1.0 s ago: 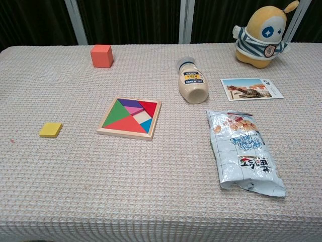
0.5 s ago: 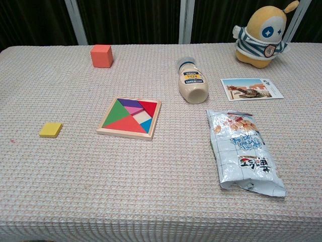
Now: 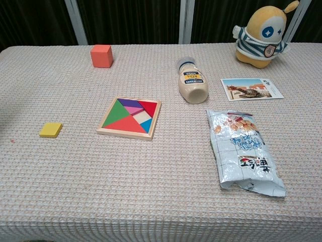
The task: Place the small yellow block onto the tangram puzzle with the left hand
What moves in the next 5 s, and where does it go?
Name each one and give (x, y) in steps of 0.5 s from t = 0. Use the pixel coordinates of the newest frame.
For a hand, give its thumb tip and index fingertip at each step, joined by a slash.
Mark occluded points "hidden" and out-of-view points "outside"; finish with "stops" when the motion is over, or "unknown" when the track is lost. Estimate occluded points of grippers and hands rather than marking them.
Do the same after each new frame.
small yellow block: (51, 130) (51, 130) (51, 130) (51, 130) (51, 130) (50, 129) (52, 127) (85, 103) (118, 99) (131, 109) (136, 111)
left robot hand: outside (16, 144)/(42, 89) (34, 148)/(57, 106) (49, 142)/(64, 115) (49, 138)/(61, 120) (48, 136)/(57, 121) (50, 134)/(59, 119) (81, 110)/(92, 97) (112, 105)/(125, 94) (124, 114)/(139, 105) (130, 116)/(145, 108)

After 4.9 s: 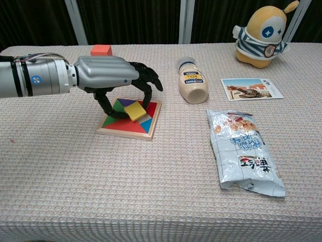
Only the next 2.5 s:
small yellow block: (135, 111) (139, 111) (141, 113) (139, 114) (141, 117) (141, 117)
left robot hand: (129, 116)/(144, 108) (132, 115)/(148, 108) (135, 118)/(150, 110) (133, 119)/(148, 111) (132, 120)/(152, 113) (127, 110)/(159, 91)

